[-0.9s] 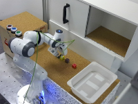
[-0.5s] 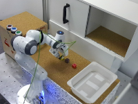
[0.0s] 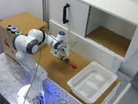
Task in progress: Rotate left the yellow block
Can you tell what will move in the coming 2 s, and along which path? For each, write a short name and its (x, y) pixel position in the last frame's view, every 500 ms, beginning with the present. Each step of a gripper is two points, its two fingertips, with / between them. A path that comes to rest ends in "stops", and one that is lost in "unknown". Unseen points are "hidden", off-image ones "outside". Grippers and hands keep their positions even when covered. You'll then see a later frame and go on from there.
yellow block: (62, 58) (62, 58) (60, 55) (58, 52) (59, 53)
gripper: (65, 56)/(59, 52) (65, 56)/(62, 54) (64, 54)/(63, 53) (61, 50)/(58, 49) (60, 50)/(58, 50)

